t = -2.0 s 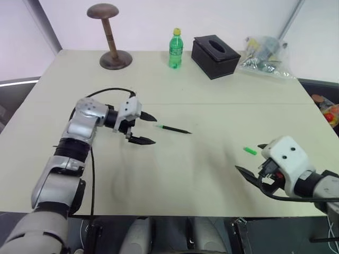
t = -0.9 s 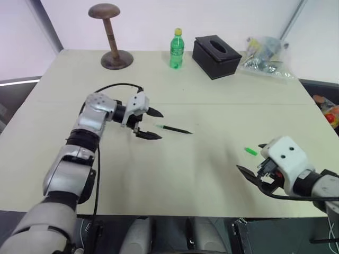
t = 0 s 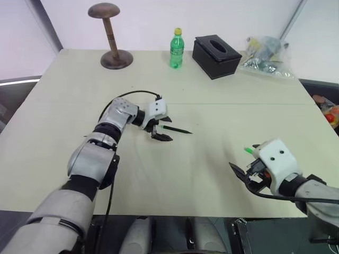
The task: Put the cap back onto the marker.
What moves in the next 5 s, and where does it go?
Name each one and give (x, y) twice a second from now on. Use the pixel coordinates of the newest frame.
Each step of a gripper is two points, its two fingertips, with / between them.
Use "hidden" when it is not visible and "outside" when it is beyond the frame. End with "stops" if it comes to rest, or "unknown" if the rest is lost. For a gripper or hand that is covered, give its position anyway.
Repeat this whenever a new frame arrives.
black marker: (174, 129) (174, 129) (174, 130) (174, 132) (175, 135) (176, 136) (177, 136) (177, 136) (177, 136) (177, 138) (177, 140)
left gripper: (172, 122)/(173, 140) (172, 124)/(176, 140) (173, 125)/(177, 139) (174, 129)/(176, 137) (175, 133)/(175, 138) (176, 135)/(176, 139) (179, 133)/(179, 137) (180, 128)/(179, 137) (179, 127)/(177, 143) (179, 134)/(178, 143) (179, 138)/(179, 142)
right gripper: (252, 146)/(229, 162) (259, 144)/(234, 160) (262, 146)/(236, 161) (262, 146)/(236, 161) (262, 146)/(235, 161) (262, 145)/(236, 161) (265, 146)/(240, 162) (266, 147)/(242, 163) (263, 147)/(240, 163) (262, 149)/(239, 165) (261, 151)/(237, 166)

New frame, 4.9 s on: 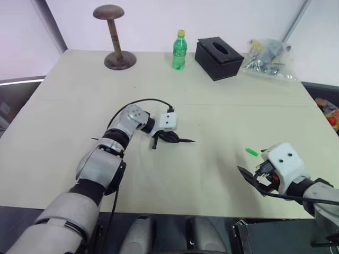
black marker: (177, 140) (176, 139) (180, 131) (185, 125) (185, 125) (184, 126) (187, 128) (190, 131) (192, 130) (194, 126) (196, 125)
green marker cap: (252, 152) (252, 152) (252, 152) (252, 152) (251, 152) (250, 150) (245, 145) (240, 139) (234, 135) (227, 133) (223, 133)
left gripper: (180, 138)/(179, 142) (178, 138)/(177, 141) (182, 130)/(181, 133) (188, 124)/(186, 128) (187, 124)/(186, 128) (187, 125)/(186, 129) (189, 127)/(188, 131) (192, 130)/(191, 133) (194, 129)/(193, 133) (196, 124)/(195, 128) (197, 124)/(196, 127)
right gripper: (261, 150)/(237, 166) (261, 151)/(237, 167) (268, 154)/(246, 168) (264, 140)/(245, 155) (263, 143)/(246, 158) (260, 144)/(244, 158) (250, 140)/(240, 150) (241, 136)/(236, 141) (232, 132)/(230, 136) (226, 131)/(224, 135) (221, 131)/(219, 135)

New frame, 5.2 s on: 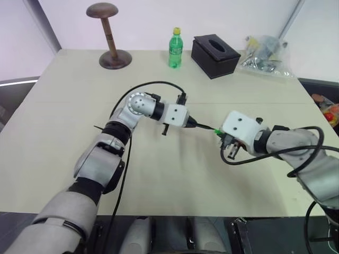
black marker: (197, 125) (197, 126) (197, 128) (196, 129) (195, 128) (194, 129) (192, 128) (194, 131) (198, 135) (188, 133) (168, 130)
green marker cap: (221, 133) (220, 133) (217, 134) (214, 135) (213, 134) (211, 134) (209, 133) (211, 136) (215, 141) (205, 138) (182, 131)
left gripper: (198, 123)/(197, 127) (198, 125)/(197, 128) (198, 126)/(197, 130) (198, 127)/(197, 131) (197, 127)/(196, 130) (195, 127)/(194, 131) (193, 127)/(192, 130) (195, 129)/(194, 133) (199, 133)/(198, 137) (190, 132)/(188, 135) (169, 129)/(169, 133)
right gripper: (220, 131)/(218, 135) (219, 130)/(217, 135) (217, 132)/(214, 136) (213, 133)/(211, 137) (211, 132)/(209, 136) (209, 131)/(208, 135) (208, 131)/(206, 134) (211, 127)/(207, 138) (216, 122)/(209, 145) (228, 125)/(217, 151) (232, 130)/(217, 152)

